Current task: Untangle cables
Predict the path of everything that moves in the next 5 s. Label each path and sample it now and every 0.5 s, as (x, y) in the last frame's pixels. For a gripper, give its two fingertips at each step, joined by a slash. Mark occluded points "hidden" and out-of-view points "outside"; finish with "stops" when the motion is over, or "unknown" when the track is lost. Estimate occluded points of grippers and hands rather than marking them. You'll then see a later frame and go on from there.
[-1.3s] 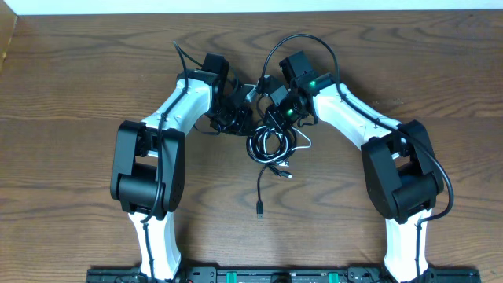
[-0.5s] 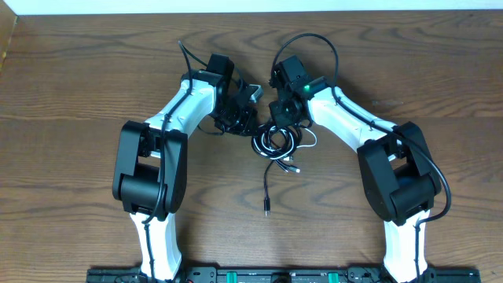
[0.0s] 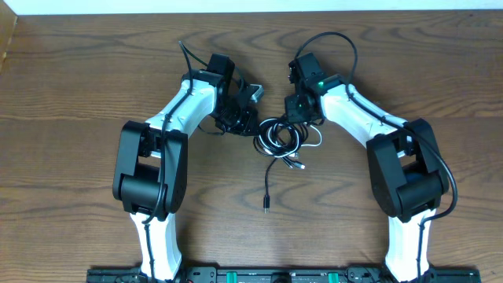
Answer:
black cable: (280, 143) (285, 139) (290, 134) (295, 130) stops
white cable: (288, 139) (294, 138) (299, 137) (304, 135) (305, 136) (305, 136) (306, 137) stops
robot's right gripper: (298, 114)/(299, 113) (312, 113)/(315, 113) (322, 111)/(322, 111) (317, 108)/(328, 107) (313, 122)/(325, 123) (320, 115)/(329, 116) (321, 110)/(328, 110) (318, 102)/(326, 102) (314, 104)/(325, 102) (313, 103)/(323, 101) (315, 109)/(324, 108)

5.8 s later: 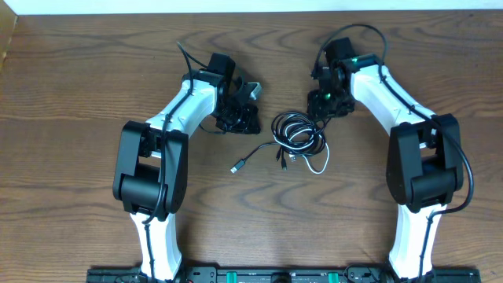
black cable: (296, 136) (296, 136) (296, 136) (296, 137) (296, 138) (293, 138) (293, 139) (292, 140) (292, 141) (290, 145) (288, 148)
white cable: (303, 148) (303, 148) (303, 148) (304, 149) (305, 150) (301, 152) (301, 153) (300, 155) (299, 156) (296, 159) (294, 161)
robot's left gripper: (259, 129)/(260, 130) (257, 128)/(259, 129) (289, 132)/(291, 133) (286, 140)/(288, 140) (287, 139)/(288, 139) (285, 139)/(287, 140) (285, 139)/(287, 140) (285, 139)/(287, 140) (285, 139)/(287, 140) (285, 135)/(287, 135) (292, 126)/(295, 126)
robot's right gripper: (309, 115)/(324, 113) (320, 103)/(331, 106) (334, 105)/(344, 112) (325, 111)/(336, 118) (325, 126)/(325, 126) (319, 129)/(320, 131) (333, 118)/(341, 126) (336, 123)/(336, 123) (319, 125)/(320, 126) (320, 124)/(323, 127) (319, 132)/(321, 134)

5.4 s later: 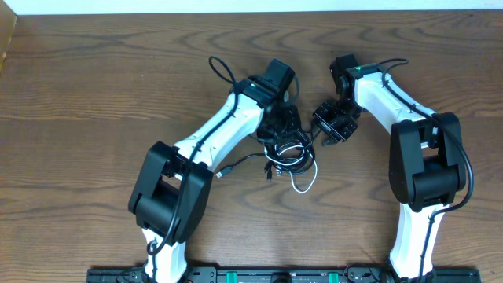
robot's left gripper: (296, 140)/(300, 139) (301, 143)/(303, 142) (300, 149)/(310, 139) (301, 150)/(308, 140) (303, 150)/(309, 140) (304, 151)/(308, 142) (307, 153)/(310, 145) (306, 155)/(311, 145) (308, 151)/(311, 144) (309, 150)/(310, 147) (303, 152)/(308, 142)

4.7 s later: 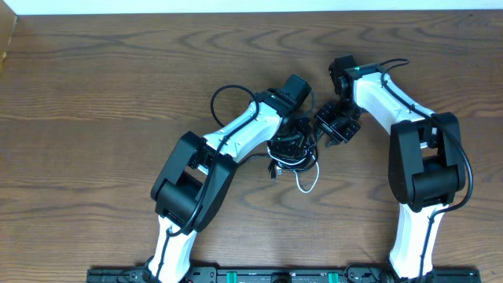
black cable: (290, 149) (287, 148) (281, 142) (278, 138) (275, 134) (272, 132) (274, 135) (277, 138) (277, 141) (272, 142) (266, 144)
white cable: (296, 163) (293, 161) (286, 153) (282, 150) (278, 147) (274, 145) (275, 148) (276, 151) (275, 154) (268, 155) (261, 156)
robot's left gripper: (307, 154)/(311, 144) (303, 149)/(306, 143) (298, 140)/(298, 139) (294, 136)/(294, 135) (286, 126)/(287, 125) (291, 114)/(292, 113) (286, 127)/(290, 124) (286, 133)/(295, 128) (289, 139)/(298, 133) (283, 144)/(292, 139) (272, 146)/(280, 140)
robot's right gripper: (318, 136)/(327, 144) (313, 135)/(323, 143) (311, 134)/(322, 142) (308, 132)/(325, 143) (309, 129)/(328, 138) (306, 126)/(328, 135) (306, 127)/(321, 132) (325, 126)/(340, 130) (323, 130)/(323, 130) (311, 132)/(311, 132) (310, 132)/(310, 132)

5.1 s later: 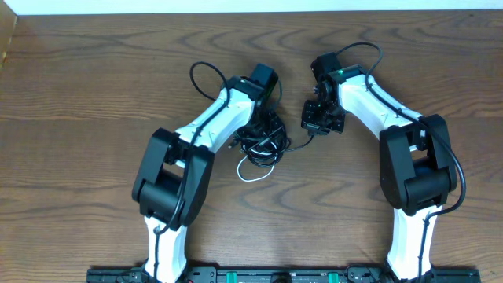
black cable: (265, 144) (266, 144) (266, 144) (267, 145) (268, 146) (268, 146) (269, 144) (270, 141) (270, 135) (270, 134) (253, 138)
white cable: (259, 156) (260, 157) (261, 157) (262, 158) (264, 159) (264, 158) (265, 156) (264, 153) (258, 146) (255, 146) (238, 147)
robot's left gripper: (273, 149)/(281, 143) (281, 149)/(285, 146) (279, 149)/(283, 146) (281, 155)/(286, 149) (282, 154)/(286, 149) (283, 153)/(285, 150) (283, 150)/(284, 149) (282, 146)/(283, 145) (285, 133)/(286, 132) (273, 131)/(274, 130) (240, 145)/(242, 144)
robot's right gripper: (310, 132)/(310, 132) (310, 132)/(310, 132) (310, 132)/(310, 132) (310, 132)/(310, 132) (310, 132)/(310, 132) (310, 132)/(310, 132) (310, 132)/(310, 132) (310, 132)/(310, 132) (304, 134)/(304, 134) (296, 133)/(304, 135) (292, 133)/(304, 133)

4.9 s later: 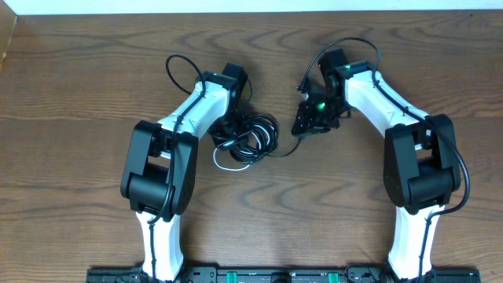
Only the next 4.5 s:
black cable: (253, 139) (253, 132) (245, 132) (237, 128) (228, 125) (226, 124) (228, 126) (229, 128) (228, 131) (227, 134)
white cable: (238, 149) (237, 140) (229, 141) (223, 138) (217, 135) (215, 133) (217, 133) (218, 133) (215, 135) (212, 137)
robot's left gripper: (243, 147)/(244, 146) (241, 134)/(242, 134) (233, 134)/(234, 134) (218, 131)/(219, 131) (220, 131)/(221, 131) (220, 131)/(221, 131) (220, 131)/(221, 131) (221, 131)/(222, 131) (216, 130)/(218, 129) (214, 130)/(215, 129)
robot's right gripper: (293, 133)/(300, 133) (284, 119)/(290, 119) (253, 131)/(254, 131) (246, 147)/(246, 147) (245, 122)/(245, 122) (242, 118)/(242, 118) (243, 131)/(243, 131) (247, 143)/(247, 143) (244, 148)/(247, 147) (236, 145)/(240, 144)

